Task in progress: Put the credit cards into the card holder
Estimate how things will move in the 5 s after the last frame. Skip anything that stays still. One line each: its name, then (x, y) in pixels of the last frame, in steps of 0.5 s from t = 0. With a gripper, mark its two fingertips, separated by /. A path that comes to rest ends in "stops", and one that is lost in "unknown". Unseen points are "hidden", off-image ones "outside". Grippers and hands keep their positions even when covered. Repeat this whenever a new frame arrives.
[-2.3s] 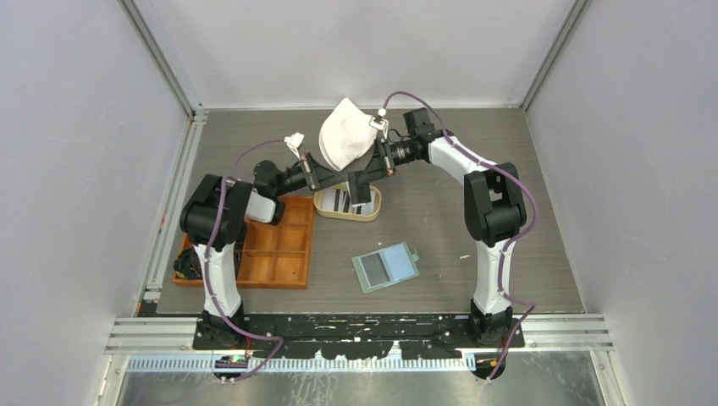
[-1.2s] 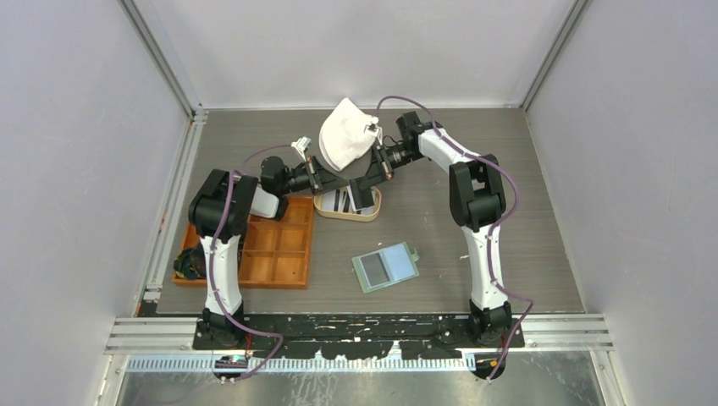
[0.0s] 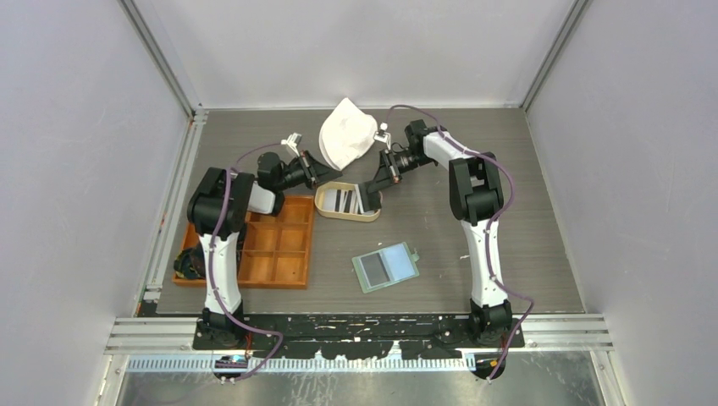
black credit card: (369, 196) (369, 197) (368, 200) (364, 200) (353, 202) (343, 204) stops
white card with black stripe: (365, 203) (365, 203) (365, 203) (365, 203) (370, 194) (376, 183) (382, 206) (379, 212) (372, 218) (366, 214) (366, 225)
robot's left gripper: (342, 174)/(342, 174) (340, 174)/(341, 173) (339, 174)/(340, 173) (341, 179)/(345, 179) (339, 180)/(343, 180) (335, 182)/(340, 183) (327, 202)/(341, 213) (355, 232)/(365, 240) (367, 218)/(368, 219) (360, 214)/(360, 214) (357, 211)/(357, 212)
robot's right gripper: (368, 192)/(368, 192) (368, 192)/(368, 192) (368, 192)/(368, 192) (361, 186)/(362, 186) (356, 188)/(356, 188) (366, 167)/(366, 167) (381, 202)/(381, 202) (375, 200)/(375, 200) (369, 207)/(369, 207) (371, 219)/(372, 216) (369, 226)/(369, 226)

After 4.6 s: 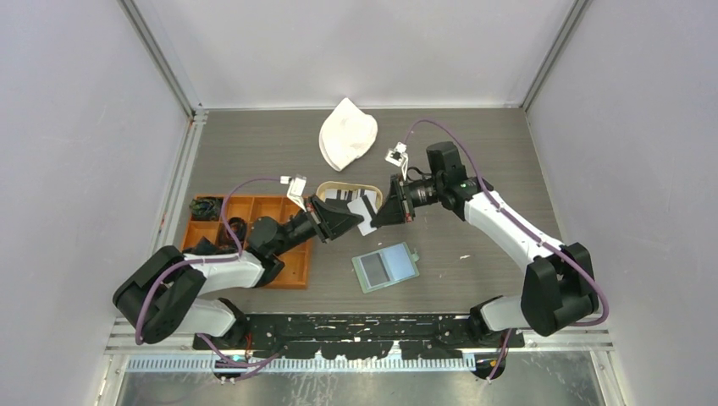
white card with black stripe: (365, 213) (366, 228) (368, 243) (370, 255) (374, 260) (374, 263) (376, 265) (378, 267) (381, 269) (384, 269) (388, 268)
robot's left gripper: (362, 216)/(362, 216) (357, 211)/(357, 212) (359, 226)/(359, 226) (364, 250)/(364, 249) (364, 252)/(365, 252) (367, 256)/(367, 255) (371, 256)/(371, 256) (371, 259)/(371, 259) (373, 263)/(373, 262) (377, 262)/(377, 262) (380, 261)/(381, 260)
robot's right gripper: (371, 223)/(371, 222) (369, 227)/(369, 227) (399, 249)/(399, 219) (421, 269)/(410, 239) (422, 277)/(409, 250) stops

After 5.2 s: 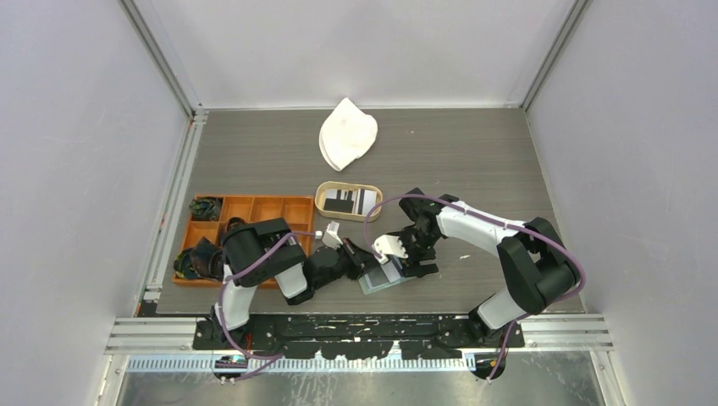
white card with black stripe: (389, 268) (394, 268) (398, 269) hidden hidden hidden hidden (403, 260) stops
robot's left gripper: (384, 259)/(384, 258) (389, 258)/(389, 258) (389, 258)/(390, 257) (390, 258)/(391, 257) (389, 257)/(391, 254) (386, 260)/(388, 257) (380, 248)/(382, 248) (379, 261)/(380, 261) (390, 258)/(391, 258) (389, 252)/(391, 252) (352, 223)/(373, 232)
robot's right gripper: (418, 276)/(407, 253) (417, 277)/(406, 249) (397, 267)/(394, 259) (382, 276)/(382, 276) (388, 270)/(388, 270) (397, 264)/(397, 264) (398, 258)/(398, 255) (402, 258)/(402, 256) (404, 257)/(404, 254) (403, 250)/(405, 245) (401, 243)/(405, 240)

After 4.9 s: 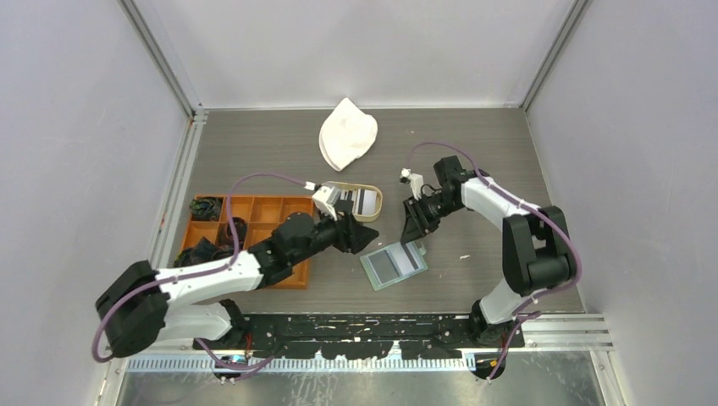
white card with black stripe: (407, 258) (407, 258) (407, 258) (406, 258) (402, 258) (400, 259) (398, 259) (396, 259) (392, 262) hidden hidden
robot's left gripper: (363, 224)/(377, 231) (358, 250)/(371, 255) (368, 267)/(378, 269) (367, 269)/(377, 271) (369, 268)/(379, 270) (367, 268)/(377, 270) (367, 263)/(375, 265) (381, 260)/(390, 262) (381, 259)/(390, 261) (371, 262)/(380, 263) (349, 242)/(367, 248)
robot's right gripper: (402, 241)/(406, 238) (404, 244)/(408, 242) (408, 253)/(413, 251) (408, 254)/(413, 253) (405, 251)/(409, 250) (403, 251)/(406, 251) (401, 250)/(403, 251) (397, 250)/(399, 251) (392, 252)/(394, 253) (393, 256)/(394, 256) (397, 241)/(399, 240)

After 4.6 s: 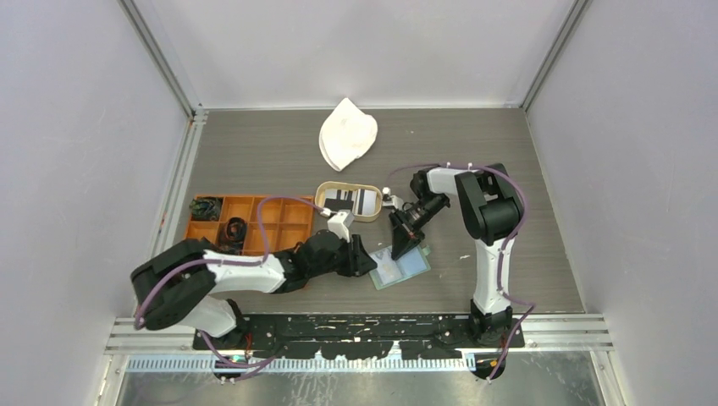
robot's left gripper: (366, 261)/(376, 263) (338, 230)/(358, 236) (346, 205)/(359, 204) (353, 199)/(365, 197) (357, 204)/(365, 202) (364, 200)/(368, 199) (368, 202)/(373, 200) (368, 203)/(373, 200) (370, 203)/(375, 201) (375, 200)/(380, 198) (378, 200)/(384, 198)
robot's right gripper: (392, 258)/(393, 259) (397, 226)/(405, 217) (374, 202)/(390, 191) (380, 199)/(395, 196) stops

